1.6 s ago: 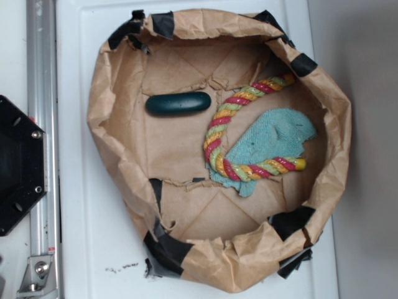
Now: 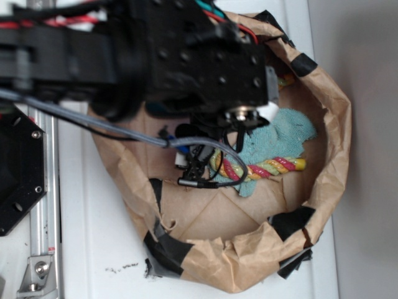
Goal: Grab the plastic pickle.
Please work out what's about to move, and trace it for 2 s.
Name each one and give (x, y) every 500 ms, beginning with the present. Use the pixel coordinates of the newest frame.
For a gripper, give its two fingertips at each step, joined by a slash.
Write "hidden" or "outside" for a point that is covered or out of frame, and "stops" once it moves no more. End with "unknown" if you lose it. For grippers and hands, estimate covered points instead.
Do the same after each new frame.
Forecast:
robot's right gripper: (210, 98)/(202, 155) (183, 68)/(170, 117) (174, 72)/(167, 105) (175, 73)/(168, 107) (216, 101)/(217, 146)

